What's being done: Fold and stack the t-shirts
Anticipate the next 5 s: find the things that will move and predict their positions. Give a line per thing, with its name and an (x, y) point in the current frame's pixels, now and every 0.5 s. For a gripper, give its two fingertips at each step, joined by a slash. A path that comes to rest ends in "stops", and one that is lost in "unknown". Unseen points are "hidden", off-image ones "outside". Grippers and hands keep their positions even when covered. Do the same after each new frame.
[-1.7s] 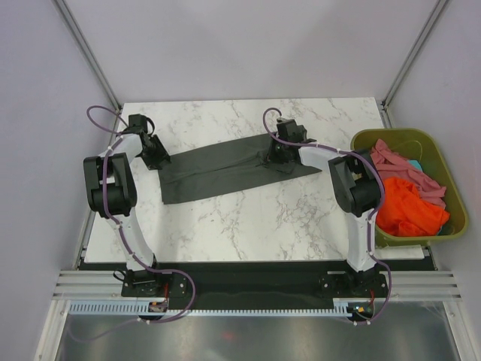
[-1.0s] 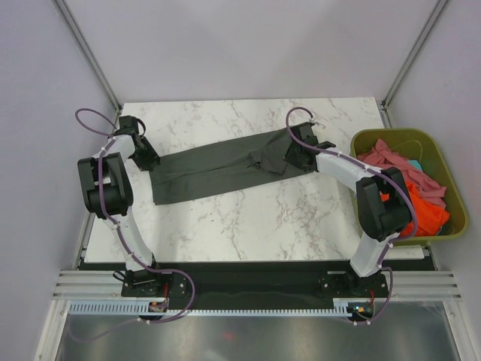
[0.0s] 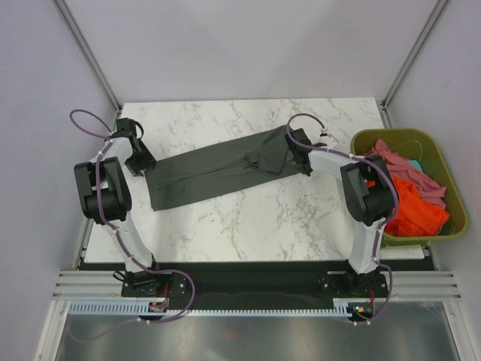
dark grey t-shirt: (227, 168) (242, 159) (247, 156) (241, 160) (227, 170) (225, 172) (234, 164) (240, 160) (240, 160) (240, 160) (244, 164)
robot's left gripper: (143, 175)/(152, 168) (157, 164)/(169, 158) (176, 173)/(187, 171) (173, 179)/(173, 179) (153, 202)/(153, 202) (144, 210)/(157, 203) (170, 186)/(183, 180) (178, 200)/(190, 195) (174, 192)/(181, 189) (165, 191)/(176, 187) (169, 189)/(179, 184)
robot's right gripper: (306, 168)/(306, 168) (320, 139)/(320, 139) (311, 130)/(320, 135) (298, 148)/(308, 155) (294, 148)/(302, 155) (285, 143)/(288, 146) (295, 126)/(295, 126) (289, 141)/(297, 146) (232, 207)/(242, 212) (222, 218)/(231, 223) (225, 219)/(225, 219)

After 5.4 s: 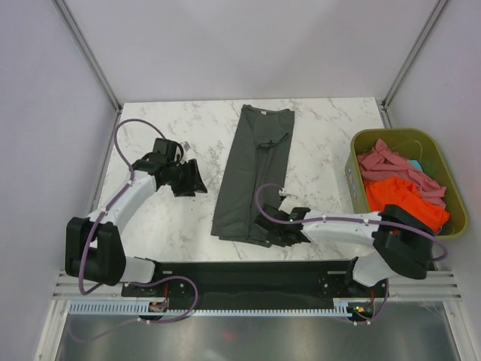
dark grey t-shirt: (255, 176) (265, 190) (265, 190) (265, 190) (265, 190) (265, 190) (265, 190) (265, 181) (265, 170) (265, 161) (265, 159)
robot's left gripper: (195, 194)/(206, 191) (206, 246)/(218, 246) (233, 249)/(244, 246) (237, 250)/(237, 250) (230, 251)/(239, 248) (230, 255)/(236, 253) (235, 254)/(235, 254) (240, 230)/(240, 230) (242, 185)/(242, 185) (240, 158)/(240, 158) (237, 155)/(238, 153)
robot's right gripper: (272, 240)/(272, 240) (295, 253)/(298, 254) (292, 254)/(299, 256) (297, 258)/(297, 258) (295, 258)/(295, 258) (295, 258)/(295, 258) (295, 255)/(295, 255) (295, 234)/(295, 234) (295, 185)/(295, 185) (292, 158)/(292, 158) (291, 153)/(292, 153)

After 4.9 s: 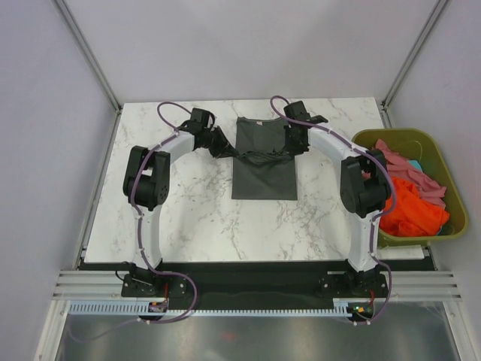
robot's left gripper: (238, 154)/(238, 154) (236, 153)/(240, 151) (242, 158)/(246, 156) (240, 155)/(244, 153) (234, 150)/(241, 147) (225, 194)/(232, 191) (231, 199)/(237, 196) (233, 197)/(235, 196) (231, 205)/(231, 205) (224, 213)/(232, 210) (229, 212)/(235, 207)
robot's right gripper: (292, 154)/(292, 154) (291, 151)/(291, 151) (288, 157)/(288, 157) (296, 155)/(296, 155) (299, 158)/(302, 158) (296, 193)/(302, 195) (295, 194)/(300, 196) (294, 193)/(296, 194) (298, 199)/(298, 199) (298, 209)/(305, 213) (288, 207)/(294, 213)

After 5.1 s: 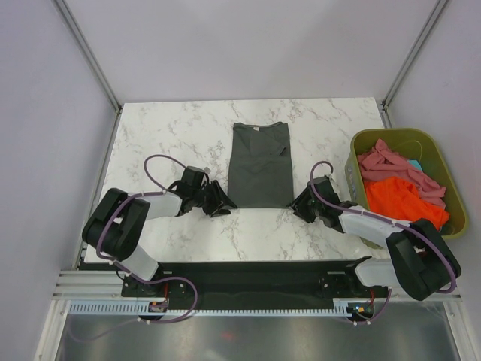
dark grey t-shirt: (261, 167) (261, 167) (261, 167) (261, 168) (260, 180) (261, 184) (259, 169) (259, 158) (260, 151) stops
robot's left gripper: (230, 211)/(236, 207) (229, 208)/(234, 204) (229, 207)/(233, 203) (229, 207)/(229, 207) (229, 220)/(229, 220) (233, 222)/(233, 222) (227, 175)/(227, 175) (231, 134)/(231, 134) (233, 128)/(233, 128) (225, 137)/(231, 133) (233, 159)/(237, 156)
robot's right gripper: (288, 206)/(294, 212) (291, 204)/(294, 208) (294, 206)/(294, 206) (294, 207)/(294, 207) (296, 216)/(296, 216) (300, 219)/(300, 219) (292, 166)/(292, 166) (285, 131)/(285, 131) (287, 124)/(287, 124) (284, 132)/(293, 136) (286, 153)/(292, 154)

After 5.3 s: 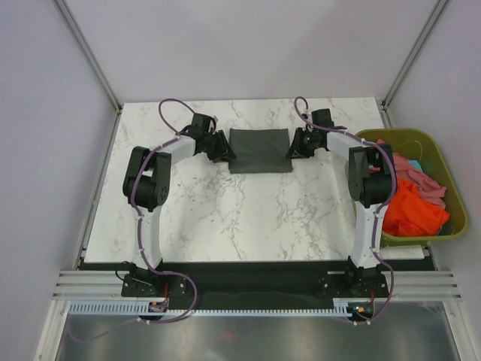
dark grey t-shirt: (260, 151) (260, 151) (260, 152) (260, 154) (260, 154) (260, 153) (260, 153) (260, 153) (260, 153) (258, 153) (219, 142)
robot's left gripper: (230, 160)/(235, 157) (228, 166)/(234, 163) (234, 173)/(234, 173) (226, 171)/(234, 167) (230, 157)/(237, 154) (229, 156)/(236, 153) (229, 153)/(236, 150) (228, 147)/(236, 144) (230, 149)/(234, 147) (234, 150)/(234, 150) (190, 136)/(190, 136)
robot's right gripper: (288, 156)/(291, 157) (286, 163)/(294, 166) (290, 175)/(290, 175) (286, 172)/(294, 174) (287, 159)/(299, 161) (285, 159)/(297, 161) (284, 159)/(296, 161) (285, 161)/(297, 162) stops

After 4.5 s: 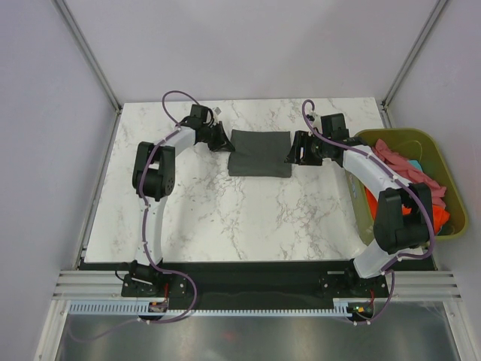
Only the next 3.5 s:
dark grey t-shirt: (260, 153) (221, 143) (172, 127) (163, 126) (156, 124) (150, 123) stops
robot's left gripper: (234, 150)/(234, 150) (195, 138)/(195, 138) (148, 121)/(148, 121) (138, 125)/(138, 125) (131, 121)/(131, 121) (121, 122)/(129, 120) (146, 116)/(166, 111) (212, 155)/(227, 161)
robot's right gripper: (286, 162)/(298, 163) (286, 164)/(299, 165) (284, 165)/(296, 166) (283, 163)/(295, 165) (283, 164)/(295, 166) (283, 164)/(295, 167) (278, 158)/(297, 160) (293, 142)/(315, 142)

